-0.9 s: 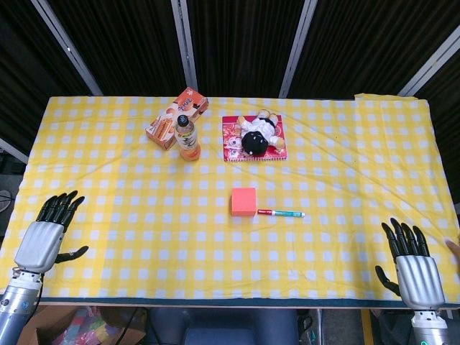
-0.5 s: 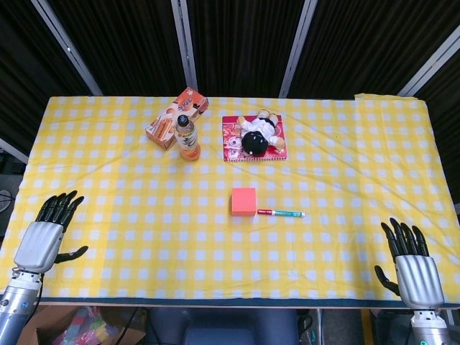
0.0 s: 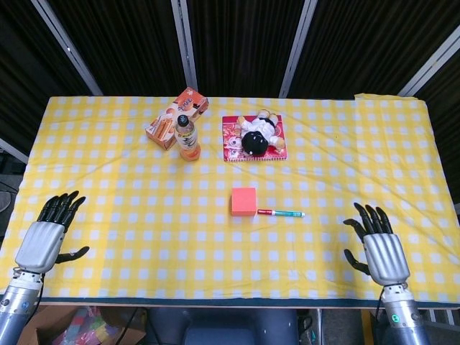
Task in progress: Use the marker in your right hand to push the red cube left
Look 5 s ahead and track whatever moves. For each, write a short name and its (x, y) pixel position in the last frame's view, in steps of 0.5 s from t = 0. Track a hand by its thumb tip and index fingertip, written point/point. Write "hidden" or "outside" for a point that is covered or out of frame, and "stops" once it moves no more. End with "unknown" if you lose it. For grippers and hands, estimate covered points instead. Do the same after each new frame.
red cube: (244, 201) (244, 201) (244, 201) (244, 201) (244, 201) (244, 201) (241, 201) (237, 200) (221, 198) (219, 198) (210, 197)
teal marker with red cap: (281, 213) (281, 213) (281, 213) (281, 213) (281, 213) (282, 212) (278, 208) (272, 206) (255, 208) (268, 204) (250, 199)
right robot hand: (345, 249)/(344, 222) (292, 233)/(288, 208) (285, 221)/(283, 202) (287, 218)/(286, 203) (285, 221)/(285, 208) (287, 215)/(287, 208) (285, 211)/(283, 204) (279, 210)/(277, 203) (262, 211)/(261, 204) (273, 208)/(273, 201) (257, 203)/(256, 197)

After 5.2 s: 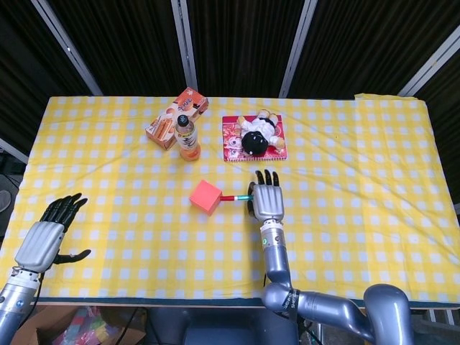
red cube: (206, 197) (191, 200) (191, 200) (189, 200) (180, 201) (171, 205) stops
teal marker with red cap: (244, 198) (227, 205) (247, 198) (239, 198) (215, 206) (201, 212) (221, 206) (263, 203) (297, 208) stops
right robot hand: (250, 201)/(249, 195) (234, 208)/(233, 201) (253, 202)/(253, 195) (245, 202)/(245, 195) (222, 209)/(221, 202) (209, 215)/(207, 208) (228, 209)/(226, 202) (271, 206)/(270, 199) (304, 211)/(303, 204) (309, 214)/(309, 194) (333, 229)/(334, 193)

